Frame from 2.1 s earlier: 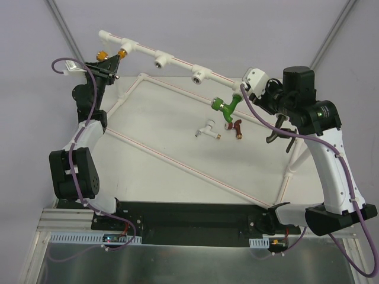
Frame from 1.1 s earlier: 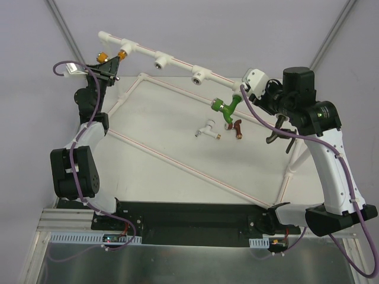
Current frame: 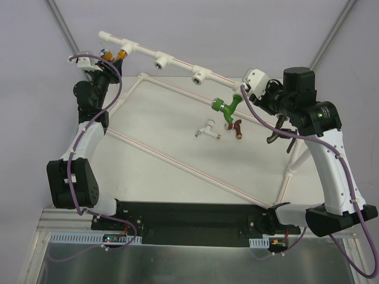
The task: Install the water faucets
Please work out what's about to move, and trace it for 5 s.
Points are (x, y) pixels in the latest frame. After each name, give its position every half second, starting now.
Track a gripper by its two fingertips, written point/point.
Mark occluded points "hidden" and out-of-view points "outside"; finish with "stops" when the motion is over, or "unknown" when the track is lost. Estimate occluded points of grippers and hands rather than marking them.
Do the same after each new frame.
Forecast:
robot's left gripper: (118, 59)/(122, 59) (117, 60)/(123, 61) (114, 60)/(121, 63) (113, 60)/(118, 64) (111, 61)/(114, 65) (110, 60)/(120, 68) (101, 60)/(123, 72) (89, 68)/(113, 69) (106, 81)/(105, 65) (109, 78)/(103, 60) (112, 66)/(110, 60)

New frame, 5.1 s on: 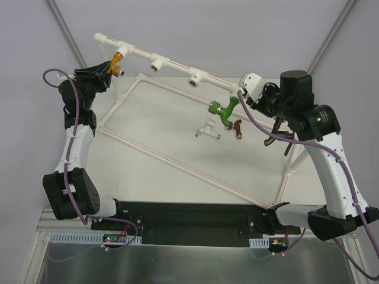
robot's left gripper: (112, 65)/(110, 61) (114, 62)/(114, 59) (109, 65)/(118, 66) (110, 61)/(119, 69) (102, 62)/(127, 74) (74, 68)/(94, 61) (100, 74)/(110, 69) (111, 68)/(116, 69) (108, 67)/(119, 71) (104, 59)/(119, 70) (101, 62)/(119, 72)

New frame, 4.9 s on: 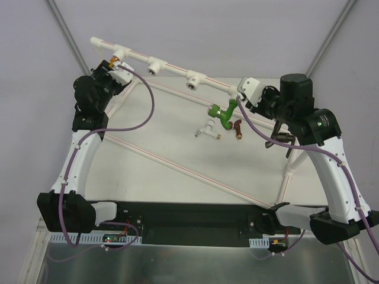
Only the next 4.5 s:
robot's left gripper: (107, 62)/(119, 71) (70, 66)/(94, 67) (90, 72)/(104, 71) (102, 66)/(113, 69) (113, 67)/(119, 70) (105, 63)/(118, 71) (84, 59)/(112, 69) (50, 79)/(89, 81) (26, 105)/(67, 97) (20, 120)/(62, 110)
robot's right gripper: (256, 103)/(260, 96) (253, 103)/(257, 96) (253, 103)/(257, 96) (253, 103)/(257, 96) (255, 103)/(259, 96) (256, 103)/(259, 96) (251, 106)/(259, 93) (253, 96)/(276, 75) (276, 84)/(308, 74) (268, 76)/(299, 67)

